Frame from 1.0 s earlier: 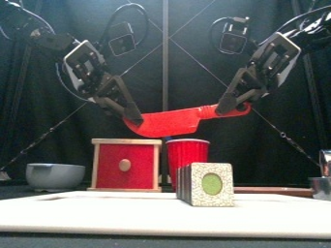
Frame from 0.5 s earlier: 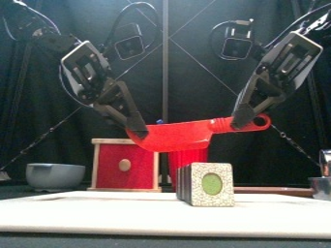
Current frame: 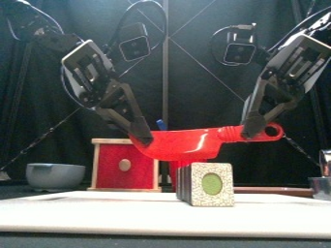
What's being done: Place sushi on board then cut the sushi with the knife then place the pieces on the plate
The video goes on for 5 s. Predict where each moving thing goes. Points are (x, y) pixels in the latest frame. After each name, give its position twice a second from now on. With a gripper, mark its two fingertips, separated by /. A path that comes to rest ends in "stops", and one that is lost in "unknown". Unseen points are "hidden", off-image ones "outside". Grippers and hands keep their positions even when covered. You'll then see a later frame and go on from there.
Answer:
red plastic knife: (202, 142) (206, 149) (207, 150) (205, 149) (205, 149) (206, 153) (206, 173) (205, 180) (205, 161) (209, 140) (212, 147)
robot's left gripper: (141, 125)/(138, 118) (143, 131)/(140, 124) (143, 130)/(140, 124) (143, 130)/(140, 124) (143, 130)/(140, 124) (143, 131)/(140, 124) (137, 155)/(133, 151) (140, 161)/(138, 158) (145, 151)/(143, 148) (145, 120)/(139, 113) (143, 128)/(137, 122)
robot's right gripper: (249, 122)/(248, 124) (254, 134)/(252, 136) (253, 136)/(251, 137) (248, 132)/(247, 133) (248, 130)/(246, 132) (251, 138)/(249, 139) (255, 158)/(254, 159) (251, 166)/(249, 167) (244, 159)/(243, 160) (256, 125)/(254, 126) (260, 130)/(258, 131)

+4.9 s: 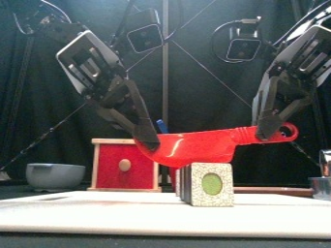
red plastic knife: (212, 145) (212, 151) (212, 180) (212, 181) (211, 155) (211, 136) (213, 141) (213, 145) (214, 177) (221, 176) (219, 154)
toy sushi piece with green centre: (211, 184) (211, 184) (211, 184) (211, 184) (211, 184) (211, 184) (211, 184) (211, 184) (213, 184) (217, 185) (218, 185)
robot's left gripper: (144, 127)/(138, 121) (143, 130)/(137, 123) (136, 156)/(129, 152) (140, 158)/(134, 155) (141, 135)/(135, 131) (137, 122)/(130, 114) (137, 123)/(129, 114) (135, 126)/(128, 118) (130, 151)/(122, 145) (125, 153)/(116, 145) (125, 135)/(115, 124)
robot's right gripper: (260, 128)/(258, 129) (260, 134)/(258, 135) (267, 164)/(265, 165) (261, 166)/(260, 167) (253, 140)/(252, 141) (265, 120)/(263, 122) (270, 122)/(268, 124) (271, 127)/(269, 129) (279, 154)/(277, 155) (298, 154)/(295, 156) (295, 138)/(292, 140)

